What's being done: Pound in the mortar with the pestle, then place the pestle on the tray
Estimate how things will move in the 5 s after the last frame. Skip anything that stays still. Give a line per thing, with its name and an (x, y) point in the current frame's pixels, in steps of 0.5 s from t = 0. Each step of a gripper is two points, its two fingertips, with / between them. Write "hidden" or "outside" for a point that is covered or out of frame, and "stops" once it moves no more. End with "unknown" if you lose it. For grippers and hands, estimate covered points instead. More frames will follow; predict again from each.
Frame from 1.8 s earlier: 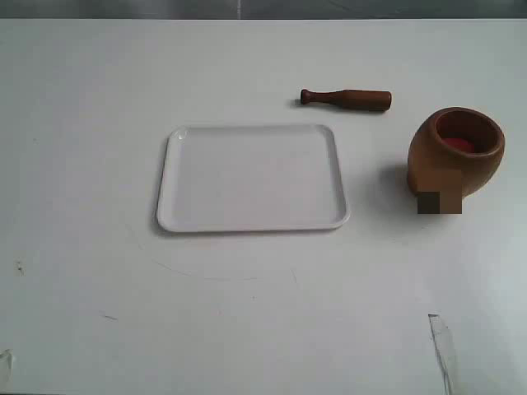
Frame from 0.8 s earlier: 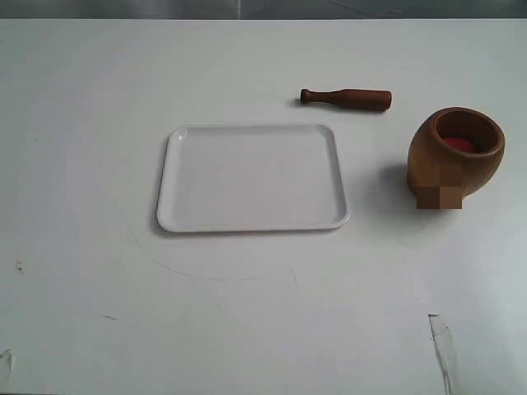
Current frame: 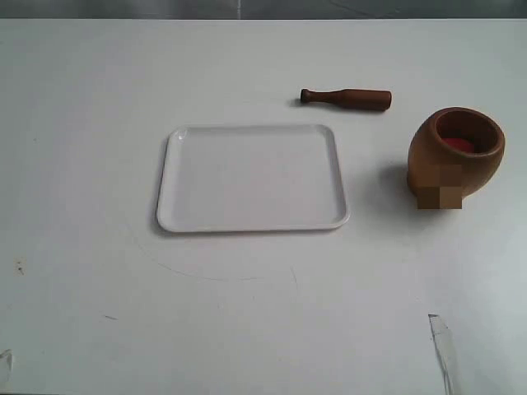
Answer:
brown wooden pestle: (347, 100) (347, 100) (347, 100) (347, 100) (347, 100) (347, 100) (347, 100) (347, 100) (347, 102) (348, 104) (355, 62)
robot's right gripper: outside outside outside outside (351, 29)/(351, 29) (340, 82)/(340, 82) (312, 96)/(317, 72) (314, 110)/(318, 88) (317, 111)/(323, 92) (320, 119)/(323, 109) (305, 32)/(313, 20)

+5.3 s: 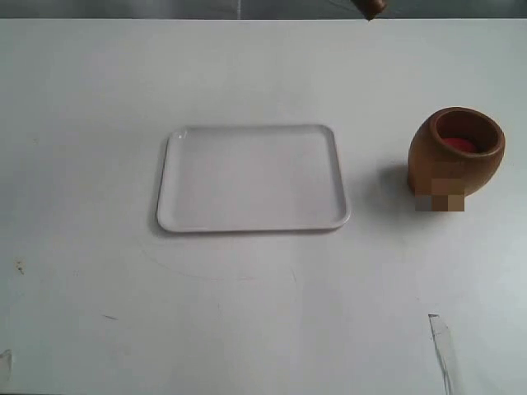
brown wooden pestle: (366, 2) (445, 2) (477, 35) (485, 71) (476, 93) (466, 97) (468, 92) (470, 86) (471, 75) (472, 69) (473, 75)
robot's right gripper: outside outside outside (504, 24)/outside (484, 51)/(508, 46) (451, 81)/(472, 77) (499, 11)/(524, 7) (453, 80)/(474, 75) outside (444, 70)/(465, 66) (469, 44)/(491, 40)

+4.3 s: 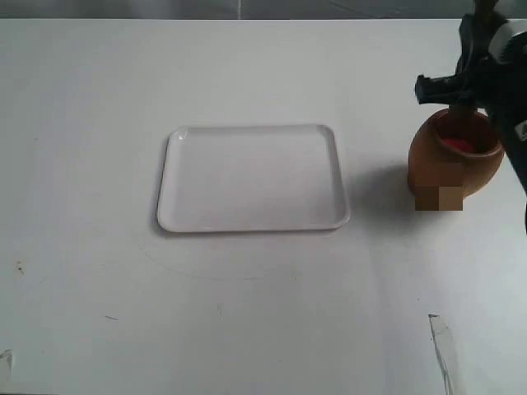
brown wooden pestle: (471, 66) (473, 73) (474, 80) (481, 71) (385, 61) (259, 114) (239, 167) (256, 173) (259, 182) (254, 189) (249, 193)
robot's right gripper: (465, 25)/(488, 21) (447, 76)/(468, 71) outside (446, 81)/(467, 75) outside (226, 89)/(237, 80) (207, 148)/(217, 141) (224, 158)/(235, 151) (229, 167)/(246, 158) (224, 146)/(241, 136) outside

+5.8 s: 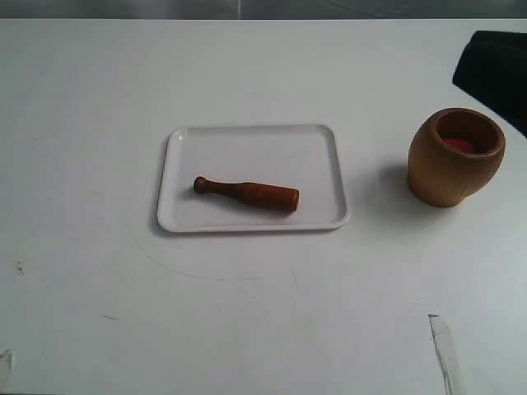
robot's right gripper: (468, 46)/(468, 46) outside outside outside outside outside outside outside stops

